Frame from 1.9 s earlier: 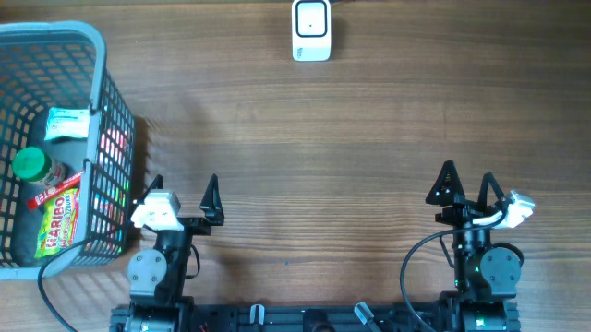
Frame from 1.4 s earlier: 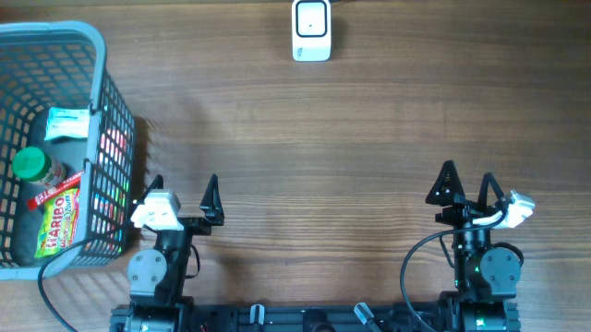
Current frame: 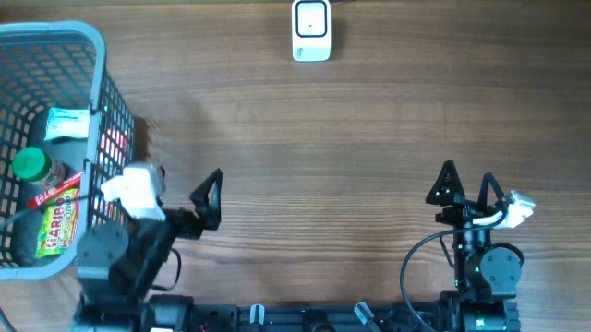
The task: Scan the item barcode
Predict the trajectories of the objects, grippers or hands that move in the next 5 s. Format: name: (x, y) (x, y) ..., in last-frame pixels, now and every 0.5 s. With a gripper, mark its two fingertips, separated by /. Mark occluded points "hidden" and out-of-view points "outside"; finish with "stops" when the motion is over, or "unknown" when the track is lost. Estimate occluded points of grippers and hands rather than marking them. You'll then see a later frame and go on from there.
green-lidded jar: (39, 168) (39, 168) (39, 168) (39, 168) (76, 122) (113, 76) (162, 52) (258, 115) (316, 153) stops
robot's left gripper: (165, 167)/(216, 171) (154, 149)/(206, 147) outside/(35, 61) (5, 177)/(28, 130) (27, 183)/(49, 141) (17, 165)/(29, 141) (184, 75)/(208, 58) (308, 157)/(326, 144) (258, 104)/(306, 78) (28, 197)/(44, 143) (96, 235)/(108, 194)

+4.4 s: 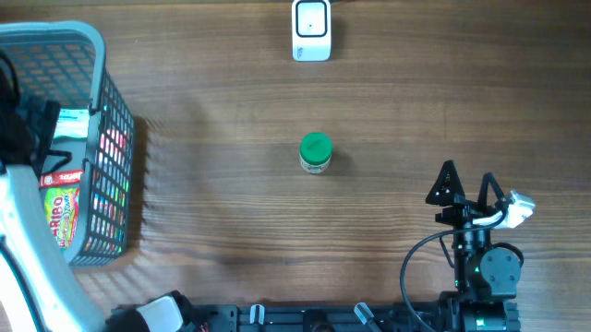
grey plastic basket: (57, 149) (57, 149) (57, 149) (57, 149) (57, 149) (57, 149) (57, 149) (42, 148) (50, 149) (55, 149) (55, 149)
Haribo candy bag: (66, 219) hidden (66, 212) (111, 91) (192, 110) (245, 146) (250, 152) stops
light blue packet: (70, 124) (70, 124) (70, 124) hidden (70, 124) (70, 124) hidden hidden hidden (52, 131) (52, 131)
small red and white packet: (113, 145) (113, 145) (113, 145) hidden (113, 145) (113, 145) hidden (82, 139) (90, 139) stops
red stick sachet: (60, 179) hidden hidden hidden (60, 179) (60, 179) (60, 179) (45, 182) (55, 185) (63, 186) (63, 186)
robot's left gripper: (18, 178)/(38, 118) (92, 233)/(104, 191) (87, 201)/(87, 201) (88, 80)/(88, 80) (211, 118)/(211, 118) (250, 159)/(271, 151) (156, 132)/(207, 108) (67, 151)/(94, 106) (94, 122)/(129, 88) (4, 172)/outside (38, 166)/(35, 118)

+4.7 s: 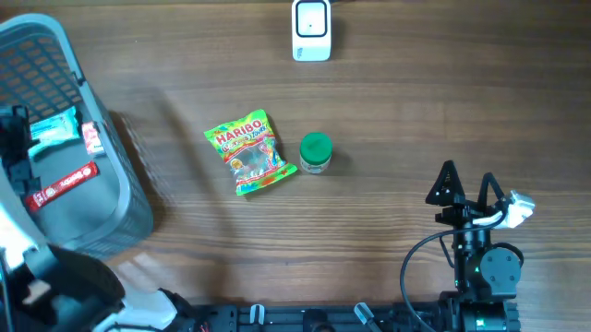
green-lidded jar: (316, 153) (316, 153) (316, 153) (316, 153) (316, 153) hidden hidden (294, 145) stops
light blue packet: (52, 131) (53, 131) (53, 132) (15, 92) (283, 112) (365, 142) (362, 153) (355, 158) stops
small red and white packet: (94, 138) (94, 138) (94, 138) (94, 138) (94, 138) (94, 138) hidden hidden (94, 139) (85, 131) (37, 83)
robot's left gripper: (31, 181)/(24, 129) (45, 151)/(47, 105) (63, 146)/(63, 129) outside (320, 108)/(320, 108) (362, 150)/(362, 150) (338, 138)/(381, 152) (87, 53)/(145, 21) (39, 118)/(56, 68) (102, 164)/(103, 122) (78, 124)/(78, 124)

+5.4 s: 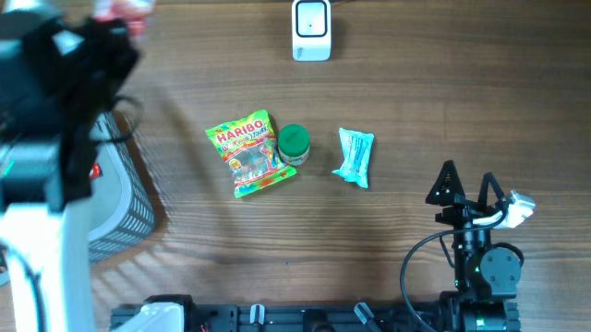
small red and white packet: (124, 15) (332, 70) (359, 120) stops
red stick sachet: (65, 185) (65, 185) (65, 185) (65, 185) (65, 185) (68, 190) (134, 184) (254, 169) (313, 173) (318, 193) (319, 195)
robot's left gripper: (121, 26)/(121, 26) (354, 101)/(354, 101) (336, 108)/(377, 112) (38, 132)/(53, 71) (64, 189)/(59, 144) (76, 194)/(77, 171) (14, 140)/(14, 140) (279, 126)/(280, 126) (323, 196)/(323, 196) (297, 134)/(340, 159) (139, 95)/(194, 76)

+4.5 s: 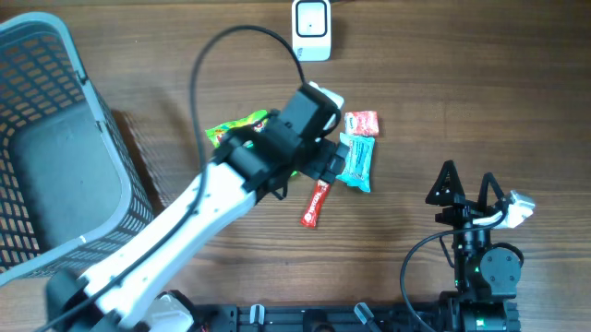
grey plastic basket: (57, 148) (57, 148) (57, 148) (76, 135) (91, 123) (95, 118) (78, 125) (70, 117) (65, 117) stops
robot's left gripper: (294, 127)/(339, 152) (124, 102)/(175, 75) (51, 172)/(65, 117) (98, 152)/(116, 110) (133, 129)/(170, 107) (76, 181)/(110, 147) (35, 204)/(67, 166) (12, 178)/(54, 147) (40, 144)/(74, 113) (101, 33)/(101, 33) (191, 97)/(191, 97)

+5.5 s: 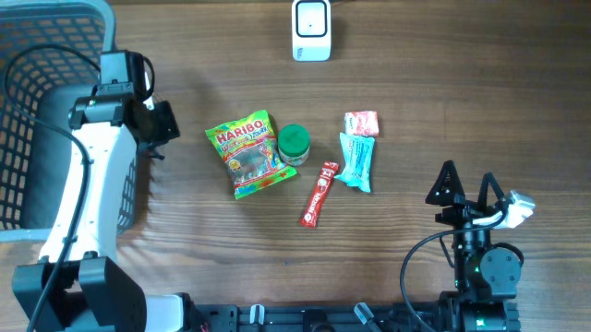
robot's left gripper: (160, 132)/(160, 132) (170, 62)/(170, 62) (9, 43)/(9, 43) outside outside (78, 188)/(126, 185) (143, 171)/(195, 167) (149, 186)/(198, 180) (160, 223)/(206, 218) stops
robot's right gripper: (448, 162)/(486, 173) (448, 162)/(486, 173) (448, 162)/(486, 173) (448, 162)/(486, 173) (448, 162)/(486, 173) (448, 162)/(486, 173) (448, 162)/(486, 173) (448, 162)/(486, 173) (448, 162)/(486, 173) (402, 127)/(445, 125) (305, 116)/(346, 125)

